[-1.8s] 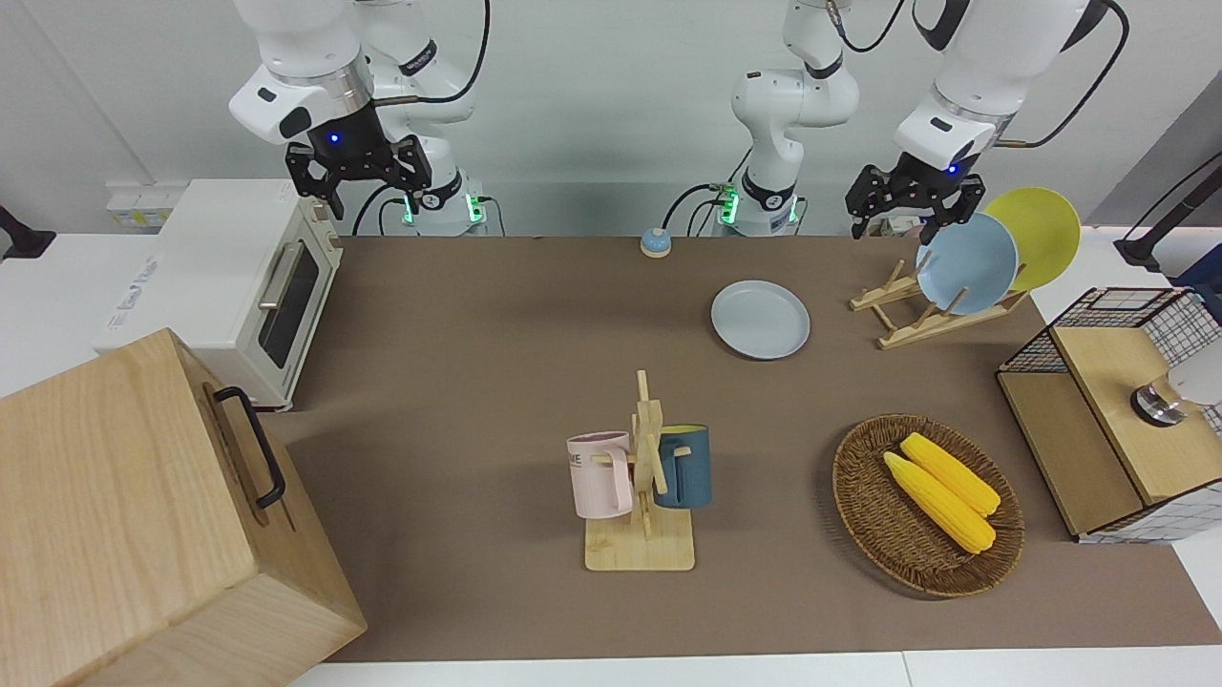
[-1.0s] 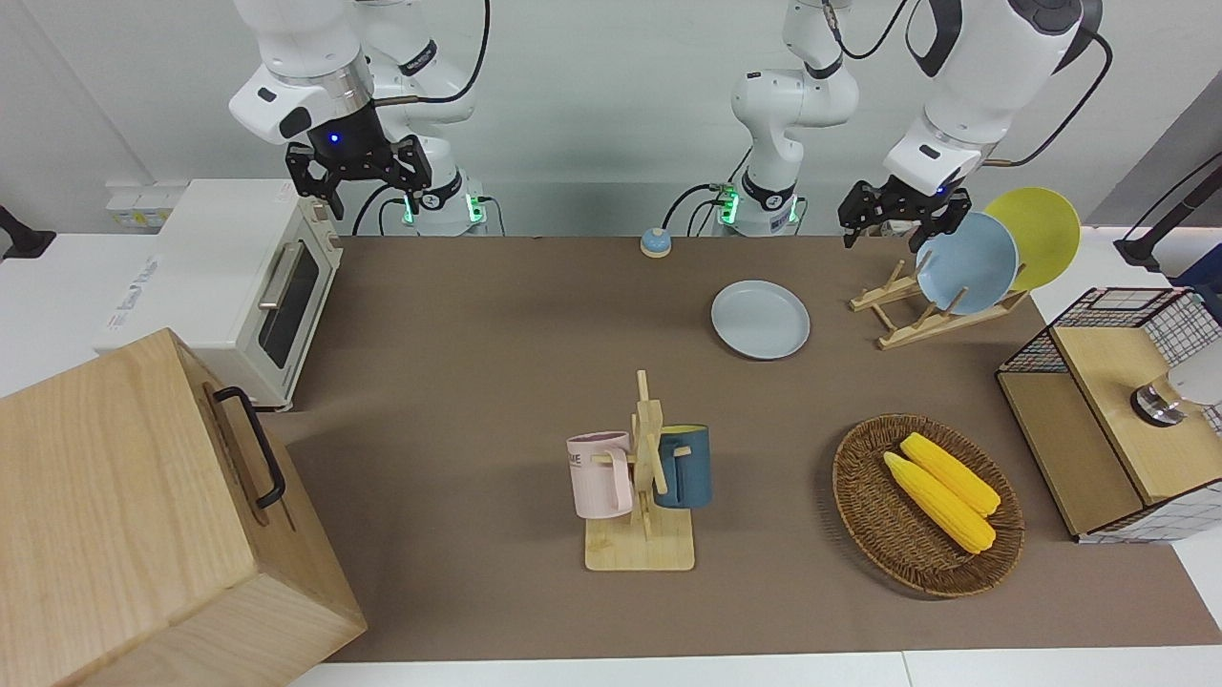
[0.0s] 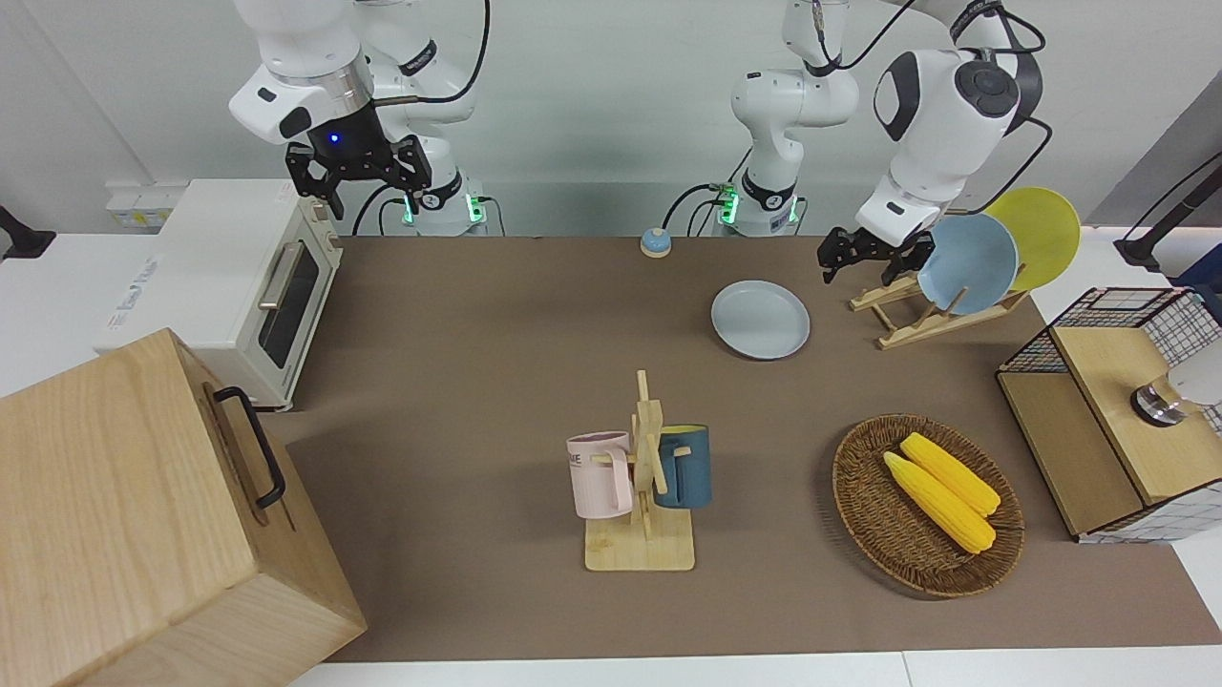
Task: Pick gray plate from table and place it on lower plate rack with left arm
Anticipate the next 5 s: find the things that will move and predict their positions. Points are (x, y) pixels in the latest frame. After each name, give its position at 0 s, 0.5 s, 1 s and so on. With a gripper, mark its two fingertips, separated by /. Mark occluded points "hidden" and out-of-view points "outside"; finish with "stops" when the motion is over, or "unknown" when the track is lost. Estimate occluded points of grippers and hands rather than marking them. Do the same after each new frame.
gray plate: (760, 319) (760, 319) (760, 319) (760, 319) (760, 319) (758, 319) (750, 320) (756, 310) (773, 293) (789, 276) (833, 244)
robot's left gripper: (828, 280)/(881, 282) (808, 296)/(857, 298) (795, 307)/(841, 308) (784, 312)/(828, 313) (775, 320)/(819, 322) (776, 326)/(815, 327) (786, 329)/(792, 329) (786, 326)/(786, 326) (796, 313)/(796, 313) (825, 286)/(825, 286) (884, 245)/(884, 245)

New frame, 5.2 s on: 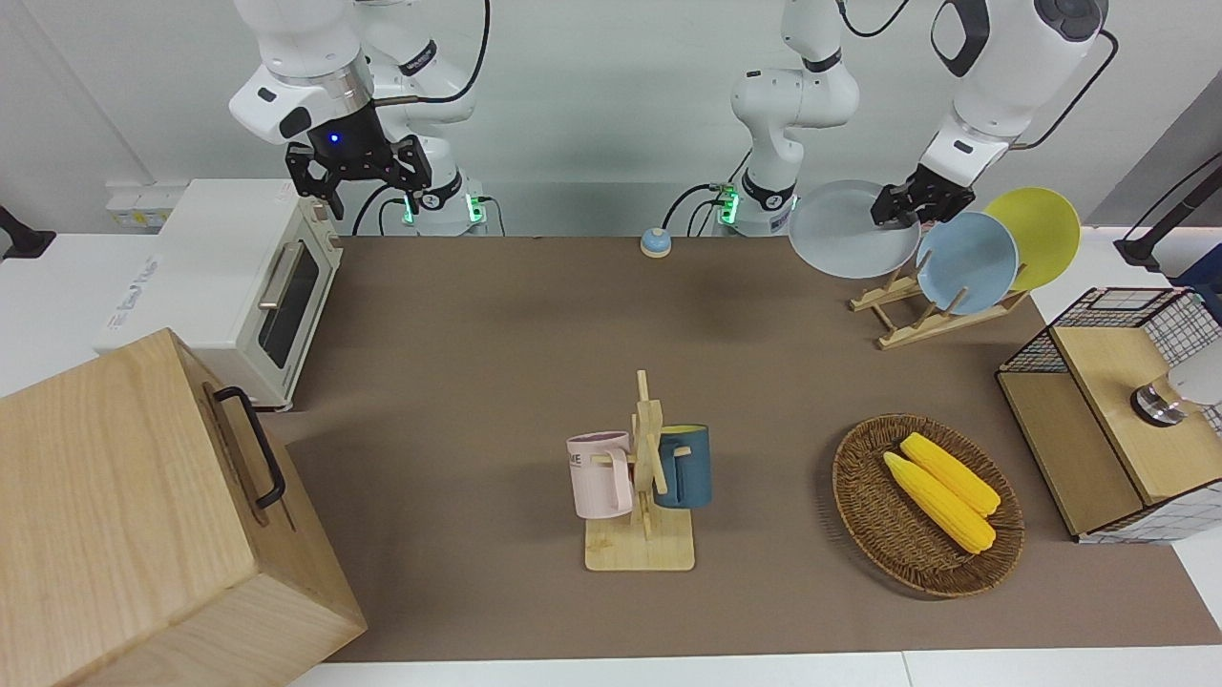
gray plate: (853, 229) (900, 218) (915, 218) (912, 241) (917, 256) (913, 272) (909, 279) stops
robot's left gripper: (902, 231)/(902, 231) (955, 205)/(955, 205) (969, 190)/(969, 190) (963, 203)/(963, 203) (960, 214)/(960, 214) (951, 233)/(951, 233) (943, 242)/(943, 241) (930, 257)/(954, 227) (934, 267)/(973, 224) (919, 261)/(972, 222) (869, 241)/(927, 221)

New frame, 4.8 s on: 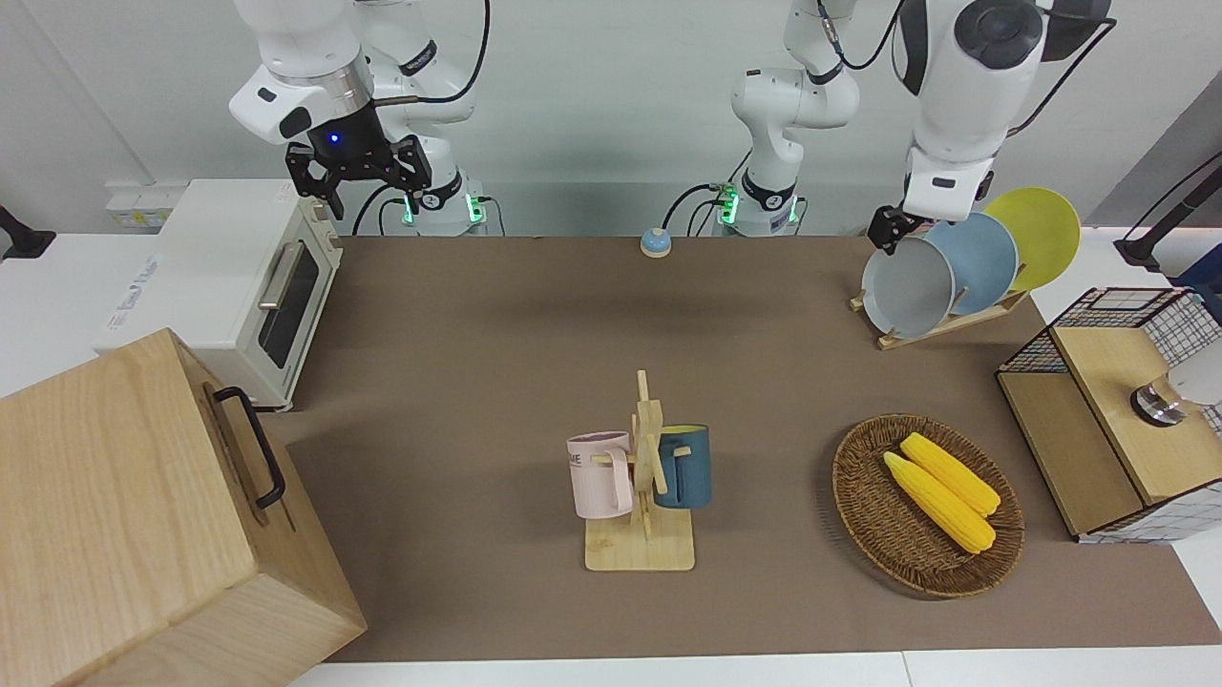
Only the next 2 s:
robot's left gripper: (891, 250)/(948, 221) (841, 222)/(899, 210) (829, 215)/(887, 207) (833, 228)/(889, 221) (836, 229)/(892, 221)

